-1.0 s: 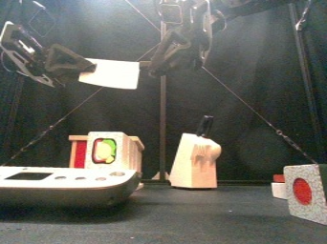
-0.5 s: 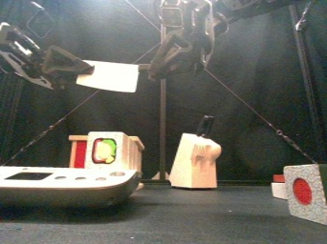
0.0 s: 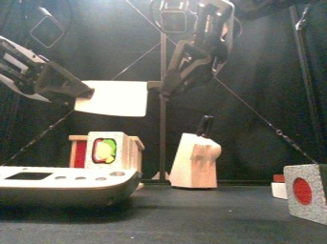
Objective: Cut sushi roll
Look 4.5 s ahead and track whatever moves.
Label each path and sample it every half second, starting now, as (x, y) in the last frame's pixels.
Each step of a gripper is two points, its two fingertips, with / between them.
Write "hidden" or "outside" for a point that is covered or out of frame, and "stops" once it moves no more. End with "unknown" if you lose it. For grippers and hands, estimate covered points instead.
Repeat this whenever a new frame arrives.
toy cleaver with white blade: (118, 97) (119, 113) (119, 118) (119, 122) (117, 126) (116, 133) (116, 140) (115, 145) (114, 149) (114, 137)
left gripper: (92, 94)/(94, 91) (93, 111)/(96, 107) (92, 116)/(95, 111) (92, 120)/(94, 116) (90, 123)/(92, 119) (88, 131)/(91, 127) (86, 138)/(89, 134) (84, 144)/(87, 139) (82, 149)/(85, 144) (85, 137)/(88, 133)
right gripper: (163, 94)/(167, 97) (166, 111)/(169, 113) (166, 116)/(169, 118) (167, 121)/(170, 124) (166, 126)/(169, 128) (167, 132)/(170, 134) (167, 138)/(170, 140) (166, 143)/(169, 145) (164, 147)/(168, 149) (163, 135)/(166, 137)

